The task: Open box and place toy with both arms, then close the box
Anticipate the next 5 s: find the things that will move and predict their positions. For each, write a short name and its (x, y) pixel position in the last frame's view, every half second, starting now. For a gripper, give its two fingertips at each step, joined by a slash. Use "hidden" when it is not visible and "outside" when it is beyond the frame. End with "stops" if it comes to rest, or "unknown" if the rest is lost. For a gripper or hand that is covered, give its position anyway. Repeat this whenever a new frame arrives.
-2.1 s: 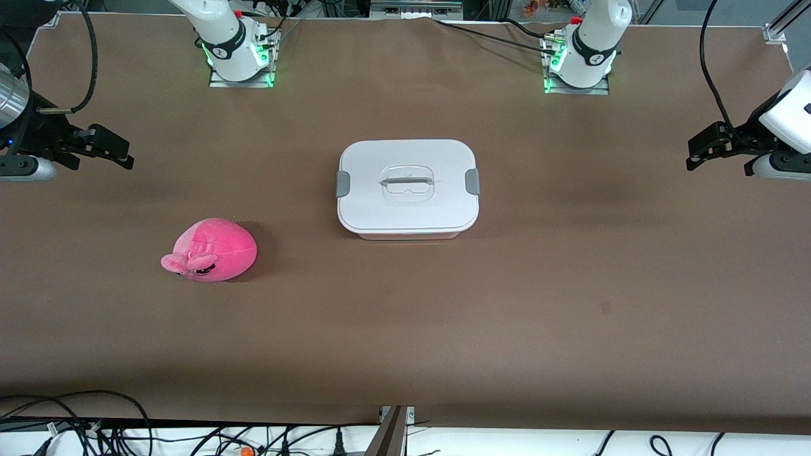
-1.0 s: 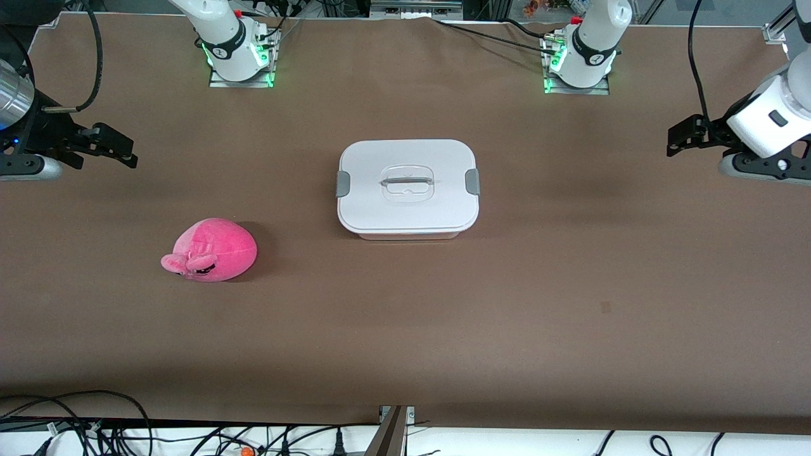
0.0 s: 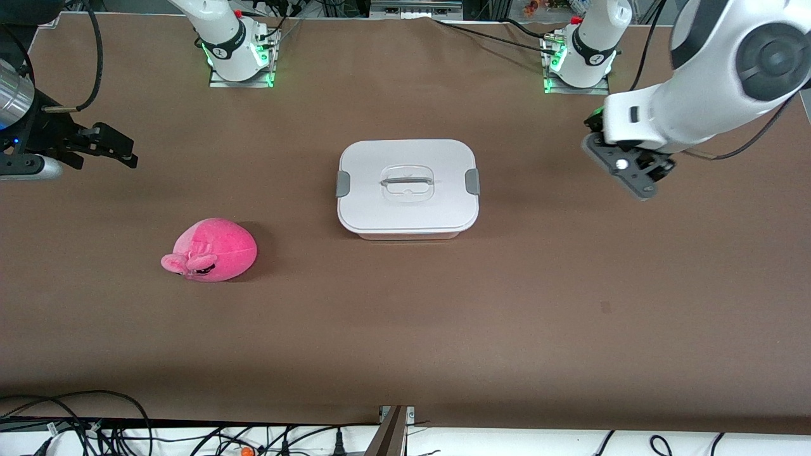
white box lid with handle: (408, 186) (408, 186) (408, 186) (408, 186) (408, 186) (448, 173) (492, 158) (602, 170) (650, 179) (644, 182) (643, 183)
pink plush toy: (212, 250) (212, 250) (212, 250) (212, 250) (212, 250) (212, 250) (212, 250) (214, 250) (226, 247) (267, 229) (317, 203)
robot's left gripper: (591, 139)/(625, 173) (502, 148)/(520, 185) (414, 150)/(425, 185) (415, 169)/(423, 196) (417, 182)/(418, 185) (416, 171)/(416, 174) (490, 145)/(490, 148) (629, 167)/(630, 171) (663, 176)/(663, 179) stops
robot's right gripper: (83, 164)/(133, 163) (85, 164)/(135, 163) (93, 171)/(144, 169) (94, 173)/(144, 171) (113, 205)/(160, 203) (161, 239)/(201, 237) (188, 248)/(224, 246) (198, 245)/(212, 243) (198, 249)/(200, 249) (249, 226)/(251, 224) (305, 194)/(306, 191)

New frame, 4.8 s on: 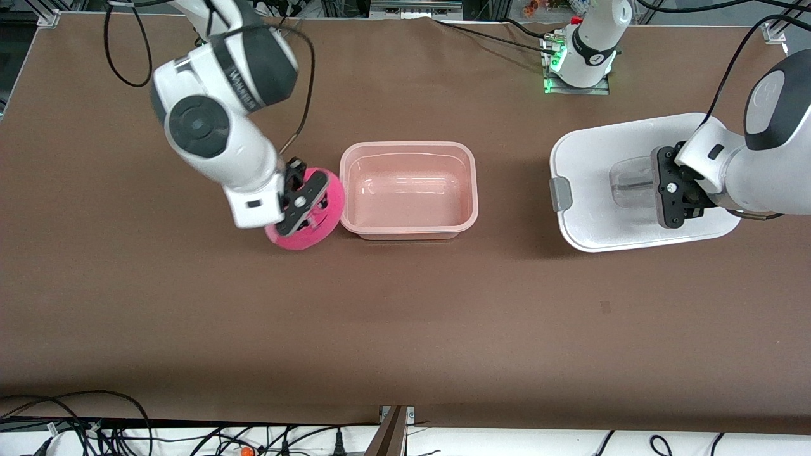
white box lid with handle: (644, 182) (643, 183) (642, 184) (642, 184) (642, 184) (642, 184) (617, 181) (585, 178) (528, 182) (434, 183) (405, 190)
pink plush toy: (304, 209) (336, 196) (368, 184) (380, 186) (392, 196) (415, 196) (422, 195) (423, 196) (423, 196) hidden hidden
robot's left gripper: (663, 179)/(664, 183) (662, 180)/(663, 183) (662, 180)/(662, 184) (661, 180)/(662, 184) (661, 181)/(662, 184) (661, 181)/(662, 184) (660, 181)/(661, 185) (644, 179)/(644, 183) (535, 175)/(534, 179) (446, 180)/(446, 183) (407, 186)/(407, 189)
robot's right gripper: (292, 201)/(294, 199) (329, 182)/(329, 180) (369, 170)/(369, 168) (386, 168)/(387, 166) (393, 187)/(393, 185) (422, 209)/(430, 188) (403, 219)/(421, 190) (295, 226)/(334, 198) (183, 195)/(235, 174) (108, 170)/(162, 153) (97, 159)/(147, 145)

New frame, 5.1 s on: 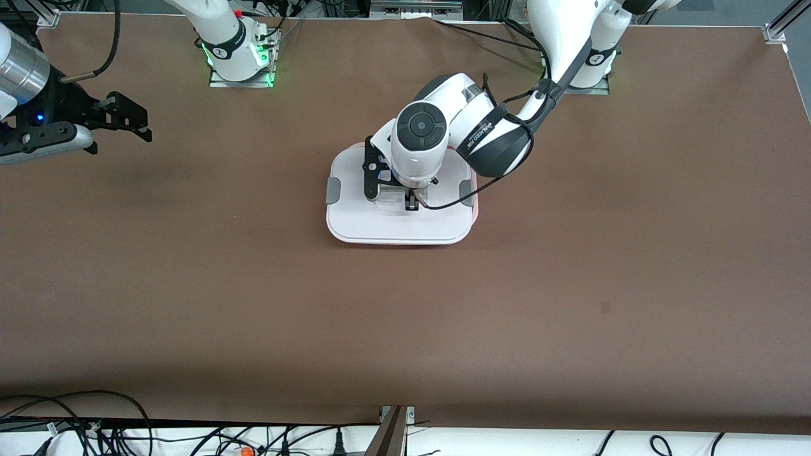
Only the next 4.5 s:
robot's left gripper: (410, 190)/(410, 193) (418, 186)/(418, 189) (421, 182)/(420, 185) (421, 181)/(421, 183) (421, 183)/(421, 185) (424, 181)/(424, 186) (438, 147)/(443, 179) (515, 152)/(549, 186) (653, 182)/(709, 204) (685, 187)/(738, 190)
robot's right gripper: (98, 149)/(148, 138) (95, 153)/(146, 146) (97, 158)/(150, 150) (101, 161)/(155, 153) (113, 161)/(164, 151) (121, 167)/(170, 158) (117, 176)/(167, 168) (112, 182)/(161, 175) (111, 188)/(160, 181) (114, 190)/(163, 183)

